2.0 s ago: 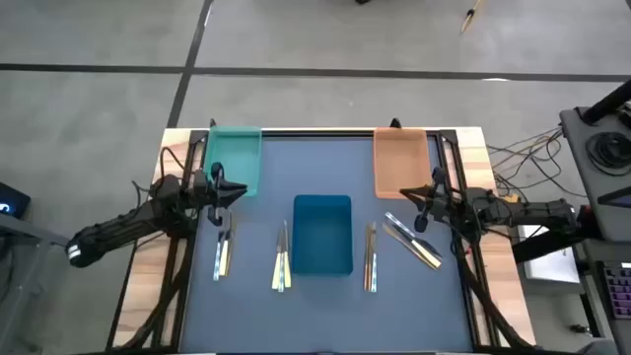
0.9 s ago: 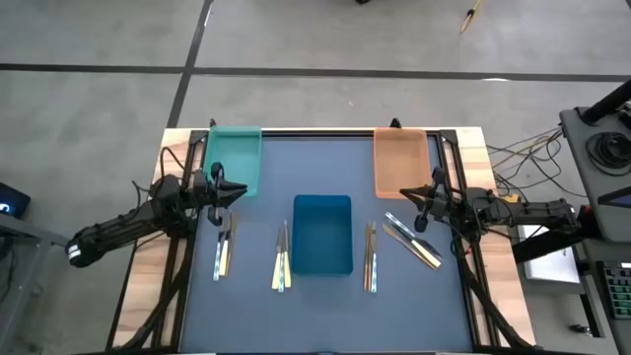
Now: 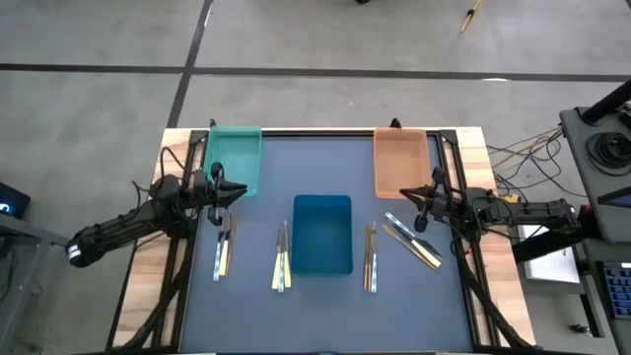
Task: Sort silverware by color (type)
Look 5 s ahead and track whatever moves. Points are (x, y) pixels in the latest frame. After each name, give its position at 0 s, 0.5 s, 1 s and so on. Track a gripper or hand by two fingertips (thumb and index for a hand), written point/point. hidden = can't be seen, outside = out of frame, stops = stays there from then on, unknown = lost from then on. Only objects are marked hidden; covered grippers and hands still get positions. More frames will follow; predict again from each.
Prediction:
robot's left gripper: (247, 187)/(247, 190) (247, 187)/(247, 190) (223, 170)/(222, 172) (222, 170)/(221, 172) (225, 174)/(224, 176) (249, 171)/(249, 173) (266, 165)/(267, 167) (267, 161)/(268, 164) stops
robot's right gripper: (395, 195)/(395, 195) (395, 194)/(395, 194) (398, 188)/(398, 188) (399, 192)/(399, 192) (385, 185)/(385, 185) (370, 190)/(370, 190) (394, 202)/(394, 202) (407, 212)/(407, 212) (390, 212)/(390, 212) (401, 222)/(401, 222) (408, 221)/(408, 221)

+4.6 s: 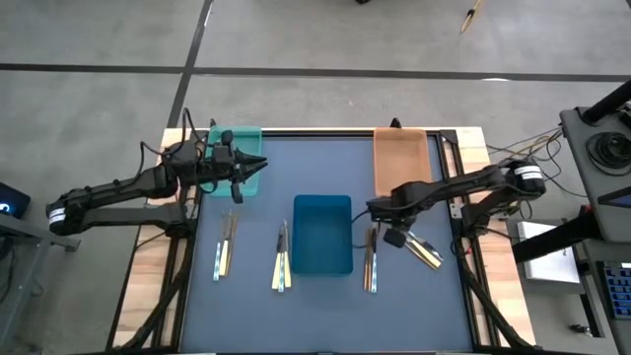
knife with blue patterned handle: (413, 235) (413, 235) (413, 235) (413, 235) (413, 235) (414, 235) (412, 233) (402, 219) (377, 197) (364, 185) (369, 171)
robot's left gripper: (267, 160)/(267, 162) (267, 159)/(268, 162) (268, 159)/(268, 162) (268, 159)/(268, 162) (268, 159)/(268, 162) (268, 159)/(268, 162) (268, 159)/(268, 162) (267, 158)/(268, 161) (268, 156)/(268, 159) (267, 185)/(267, 187) (271, 188)/(270, 190)
robot's right gripper: (402, 222)/(402, 222) (409, 220)/(409, 220) (406, 225)/(410, 222) (401, 229)/(406, 224) (402, 227)/(407, 222) (403, 226)/(405, 224) (402, 222)/(403, 222) (392, 214)/(392, 213) (370, 189)/(370, 188) (349, 197)/(349, 196) (370, 145)/(371, 144)

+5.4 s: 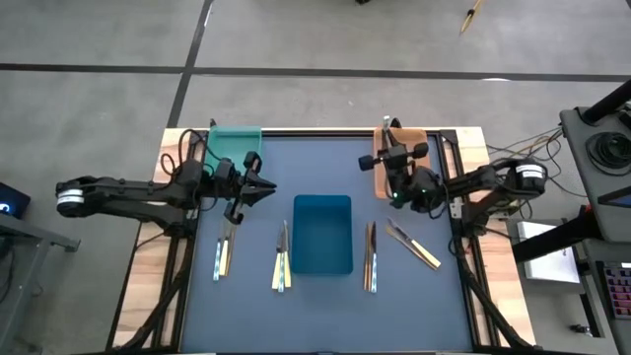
knife with blue patterned handle: (387, 139) (390, 141) (397, 144) (397, 144) (393, 141) (392, 142) (383, 139) (349, 142) (336, 150) stops
robot's left gripper: (276, 187)/(275, 189) (276, 187)/(275, 189) (272, 171)/(272, 174) (263, 155)/(264, 158) (264, 155)/(265, 158) (264, 155)/(265, 158) (264, 155)/(265, 158) (264, 155)/(265, 158) (265, 156)/(266, 158) (266, 154)/(267, 156) (269, 145)/(270, 147)
robot's right gripper: (384, 130)/(385, 130) (387, 131)/(388, 131) (393, 135)/(394, 135) (394, 133)/(395, 133) (390, 130)/(391, 130) (388, 132)/(392, 131) (387, 133)/(391, 132) (387, 134)/(387, 134) (382, 138)/(382, 138) (364, 150)/(364, 150) (349, 142)/(349, 142)

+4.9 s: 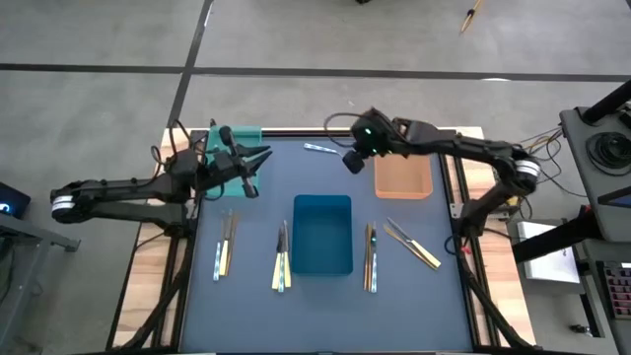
knife with blue patterned handle: (335, 152) (335, 152) (335, 152) (335, 152) (335, 152) (335, 152) (335, 153) (340, 144) (354, 140) (374, 145) (395, 151)
hand on the right: outside (363, 352)/(369, 343) (362, 343)/(370, 331) (359, 337)/(368, 322) (357, 336)/(364, 322) (357, 337)/(364, 323) (358, 338)/(365, 325) outside outside outside outside
robot's left gripper: (270, 147)/(271, 149) (260, 139)/(261, 142) stops
robot's right gripper: (352, 144)/(352, 144) (329, 141)/(329, 141) (326, 142)/(326, 142) (329, 147)/(329, 144) (329, 152)/(330, 145) (328, 154)/(329, 148) (329, 156)/(329, 156) (328, 140)/(328, 140) (352, 134)/(353, 134) (386, 147)/(386, 146) (393, 147)/(393, 147)

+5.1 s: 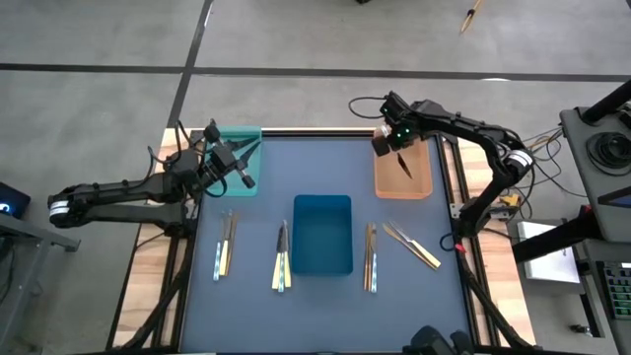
knife with blue patterned handle: (397, 152) (401, 155) (406, 155) (411, 149) (409, 150) (403, 160) (399, 165) stops
robot's right gripper: (393, 147)/(393, 147) (398, 151)/(398, 151) (400, 153)/(400, 152) (409, 151)/(409, 150) (409, 152)/(409, 152) (410, 152)/(409, 152) (402, 153)/(397, 149) (388, 136)/(390, 130) (396, 162)/(396, 162) (410, 160)/(410, 160) (406, 162)/(406, 162)

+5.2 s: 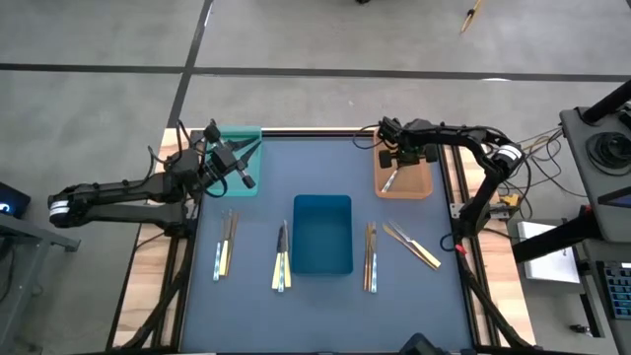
robot's left gripper: (259, 138)/(260, 141) (259, 139)/(260, 141) (259, 139)/(260, 141) (259, 139)/(260, 141) (259, 141)/(261, 143) (254, 127)/(256, 129) (253, 125)/(255, 127) (240, 115)/(242, 117) (234, 112)/(236, 114) stops
robot's right gripper: (406, 163)/(406, 163) (403, 161)/(403, 161) (399, 152)/(399, 152) (401, 154)/(401, 154) (396, 133)/(396, 133) (399, 134)/(399, 134) (391, 159)/(391, 159) (395, 156)/(395, 156) (401, 156)/(401, 156) (398, 152)/(398, 152) (396, 151)/(396, 151)

